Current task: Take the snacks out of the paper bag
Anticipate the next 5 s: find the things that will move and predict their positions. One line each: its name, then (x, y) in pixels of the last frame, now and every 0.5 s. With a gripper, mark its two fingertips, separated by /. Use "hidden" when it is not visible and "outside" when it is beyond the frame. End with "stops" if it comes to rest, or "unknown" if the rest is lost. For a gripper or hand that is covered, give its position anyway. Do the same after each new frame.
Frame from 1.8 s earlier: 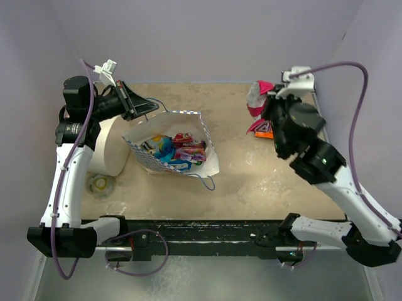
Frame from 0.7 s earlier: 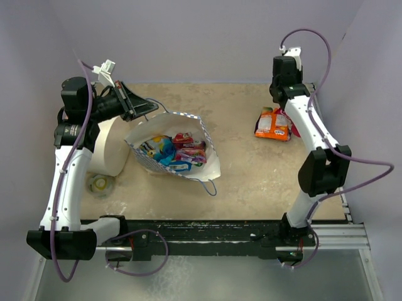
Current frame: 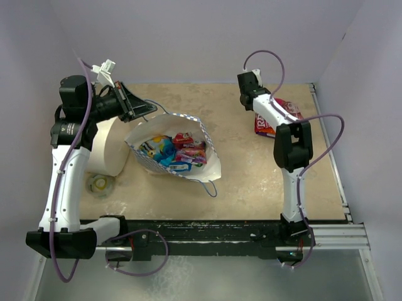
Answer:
blue checkered paper bag: (174, 147) (174, 147) (174, 147) (174, 148) (174, 156) (170, 160) (170, 163) (171, 164) (171, 164) (171, 163) (173, 152)
purple candy packet: (191, 156) (191, 156) (191, 156) (190, 157) (190, 164) (185, 167) (186, 168) (186, 168) hidden hidden hidden
blue cartoon snack bag: (158, 150) (158, 150) (158, 150) (157, 150) (158, 154) (155, 160) (153, 161) (155, 161) (155, 161) (155, 161) (158, 155)
small blue snack bar: (178, 167) (178, 167) (178, 167) (177, 167) (174, 173) (171, 179) (171, 179) (171, 179) (171, 179) (170, 179) (174, 170)
small red snack packet: (183, 139) (183, 139) (183, 139) (183, 140) (181, 145) (177, 149) (176, 150) (176, 150) (176, 148) (175, 146) hidden
robot's left gripper: (156, 107)/(156, 107) (156, 107)/(156, 107) (157, 107)/(157, 107) (159, 107)/(159, 107) (157, 100)/(157, 100) (158, 98)/(158, 98) (161, 107)/(161, 107) (161, 105)/(161, 105) (160, 104)/(160, 104) (160, 104)/(160, 104) (162, 100)/(162, 100)
robot's right gripper: (261, 105)/(263, 105) (251, 115)/(263, 114) (250, 104)/(272, 103) (244, 101)/(265, 98) (206, 129)/(218, 111) (197, 149)/(202, 135) (173, 170)/(176, 160) (175, 171)/(176, 165) (180, 177)/(181, 163) (178, 170)/(178, 166) (178, 149)/(178, 149)

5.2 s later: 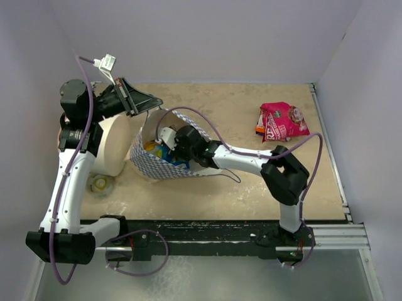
purple candy packet: hidden (181, 151) (199, 143) (246, 124) (287, 101) (285, 104) (279, 107) stops
robot's left gripper: (162, 100)/(162, 100) (169, 104)/(169, 104) (172, 103)/(172, 103) (171, 104)/(171, 104) (173, 105)/(173, 105) (174, 104)/(174, 104) (175, 103)/(175, 103) (174, 105)/(174, 105) (173, 109)/(173, 109) (173, 106)/(173, 106) (176, 105)/(176, 105)
robot's right gripper: (180, 150)/(180, 150) (183, 148)/(183, 148) (203, 148)/(203, 148) (252, 116)/(252, 116) (286, 105)/(286, 105) (274, 96)/(274, 96) (263, 110)/(263, 110) (262, 112)/(266, 111) (261, 110)/(274, 106) (228, 117)/(242, 109) (195, 160)/(205, 150)

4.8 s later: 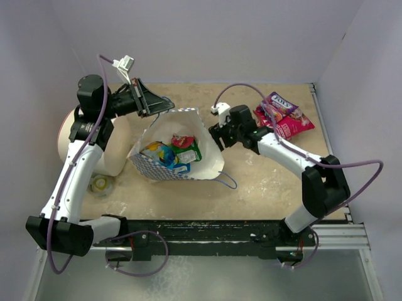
blue checkered paper bag: (177, 147) (176, 158) (175, 169) (175, 170) (174, 170) (174, 170) (174, 168) (180, 165) (184, 166) (183, 168) (178, 169)
blue cartoon snack bag: (160, 155) (159, 159) (159, 164) (158, 165) (157, 164) (158, 164) (159, 158) (165, 153) (171, 159) (171, 164) (165, 160)
green snack packet: (186, 152) (186, 161) (187, 169) (186, 170) hidden hidden hidden hidden (192, 176) (192, 179) (188, 175)
small blue snack bar: (177, 169) (175, 175) (173, 182) (172, 183) hidden hidden (171, 178) (177, 176) (180, 182) (182, 187) (177, 183)
small red snack packet: (183, 142) (187, 149) (190, 156) (190, 156) (190, 156) (190, 156) (191, 153) hidden (203, 173) hidden hidden
robot's left gripper: (174, 104)/(174, 104) (184, 113)/(184, 113) (178, 125)/(178, 125) (179, 124)/(179, 124) (178, 125)/(178, 125) (177, 122)/(177, 122) (176, 123)/(176, 123) (177, 118)/(177, 118) (174, 120)/(174, 120) (173, 125)/(173, 125) (172, 125)/(172, 125)
robot's right gripper: (212, 145)/(223, 136) (186, 174)/(196, 163) (211, 168)/(222, 154) (184, 190)/(184, 168) (172, 187)/(166, 168) (173, 184)/(166, 168) (163, 167)/(162, 163) (171, 148)/(171, 148) (177, 156)/(177, 156) (179, 170)/(177, 159) (167, 170)/(164, 155)

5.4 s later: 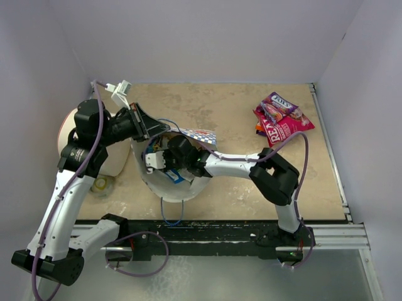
blue cartoon snack bag: (162, 152) (164, 152) (165, 153) (167, 156) (173, 156) (212, 142) (251, 134) (266, 153) (271, 170) (282, 167) (294, 164)
robot's left gripper: (169, 126)/(169, 126) (161, 125)/(161, 125) (156, 114)/(156, 114) (156, 113)/(156, 113) (156, 114)/(156, 114) (155, 117)/(155, 117) (154, 119)/(154, 119) (155, 120)/(155, 120) stops
robot's right gripper: (165, 155)/(165, 153) (170, 149)/(170, 149) (171, 148)/(171, 148) (173, 150)/(173, 150) (181, 149)/(181, 149) (208, 143)/(208, 143) (268, 125)/(268, 125) (260, 144)/(260, 144) (294, 158)/(294, 158) (308, 157)/(308, 157) (283, 143)/(298, 151)

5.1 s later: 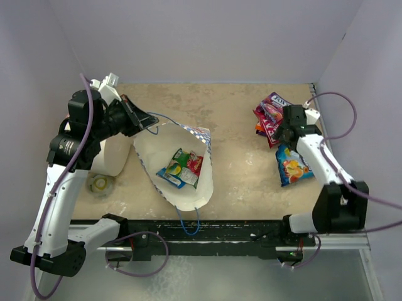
blue checkered paper bag: (175, 165) (176, 168) (176, 172) (176, 173) (176, 174) (175, 174) stops
green snack packet: (183, 168) (183, 169) (183, 169) (183, 169) (184, 168) (184, 167) (182, 167) (182, 166) (182, 172) (183, 178) (187, 180)
robot's left gripper: (158, 119)/(158, 119) (162, 122)/(162, 122) (165, 130)/(165, 130) (165, 131)/(165, 131) (164, 132)/(164, 132) (163, 132)/(163, 132) (163, 131)/(163, 131) (165, 131)/(165, 131) (164, 133)/(164, 133) (163, 133)/(163, 133) (163, 129)/(163, 129)
robot's right gripper: (281, 139)/(299, 149) (267, 146)/(285, 157) (216, 142)/(235, 141) (162, 186)/(184, 167) (160, 192)/(175, 171) (169, 185)/(176, 173) (174, 179)/(179, 168) (171, 172)/(176, 161) (171, 163)/(172, 163) (166, 170)/(166, 170) (177, 174)/(177, 174)

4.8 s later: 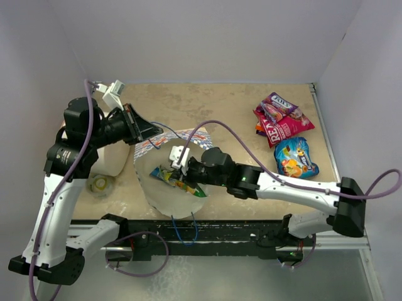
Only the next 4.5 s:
green snack packet: (183, 182) (195, 167) (233, 133) (274, 131) (294, 153) (291, 150) stops
robot's left gripper: (162, 129)/(162, 129) (164, 129)/(164, 129) (161, 128)/(161, 128) (162, 126)/(162, 126) (161, 124)/(161, 124) (159, 123)/(159, 123) (161, 123)/(161, 123) stops
robot's right gripper: (170, 174)/(170, 173) (189, 157)/(189, 157) (230, 84)/(230, 84) (268, 119)/(268, 119) (308, 134)/(308, 134) (287, 135)/(287, 135) (285, 128)/(299, 132) (256, 133)/(272, 136) (202, 139)/(218, 136) (158, 180)/(171, 162)

